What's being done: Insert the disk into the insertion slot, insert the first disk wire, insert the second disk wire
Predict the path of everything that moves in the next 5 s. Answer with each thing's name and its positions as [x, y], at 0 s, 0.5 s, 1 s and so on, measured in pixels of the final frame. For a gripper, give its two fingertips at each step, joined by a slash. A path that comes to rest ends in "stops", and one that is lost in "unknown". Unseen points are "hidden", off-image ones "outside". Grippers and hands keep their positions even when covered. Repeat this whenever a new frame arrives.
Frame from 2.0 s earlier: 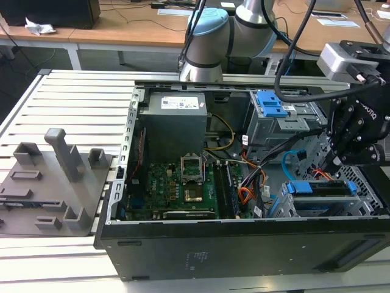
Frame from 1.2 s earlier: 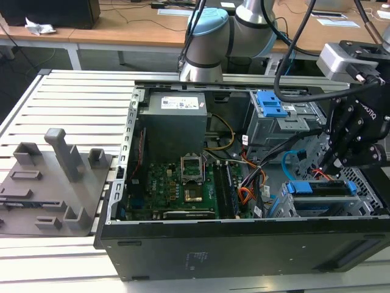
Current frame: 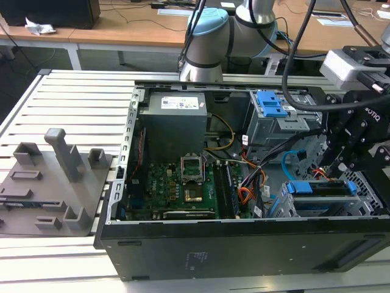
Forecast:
gripper: [325, 163]/[333, 173] [325, 162]/[333, 172] [321, 156]/[329, 166] [316, 149]/[324, 158] [306, 149]/[314, 159] [303, 146]/[310, 154] [301, 144]/[308, 153] [295, 149]/[302, 158] [296, 151]/[304, 160] stops

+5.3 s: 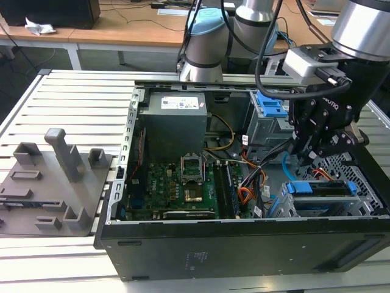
blue SATA cable: [289, 162] [290, 164] [290, 165] [290, 165] [292, 165] [294, 165] [296, 165] [298, 165] [301, 167] [304, 168] [304, 168]
gripper: [297, 152]/[304, 160] [299, 157]/[308, 167] [302, 162]/[307, 167] [303, 163]/[305, 165] [302, 162]/[304, 165] [301, 162]/[303, 165] [305, 162]/[307, 165] [315, 167]/[317, 170] [321, 174]/[322, 177] [324, 175]/[326, 178] [325, 176]/[327, 179]

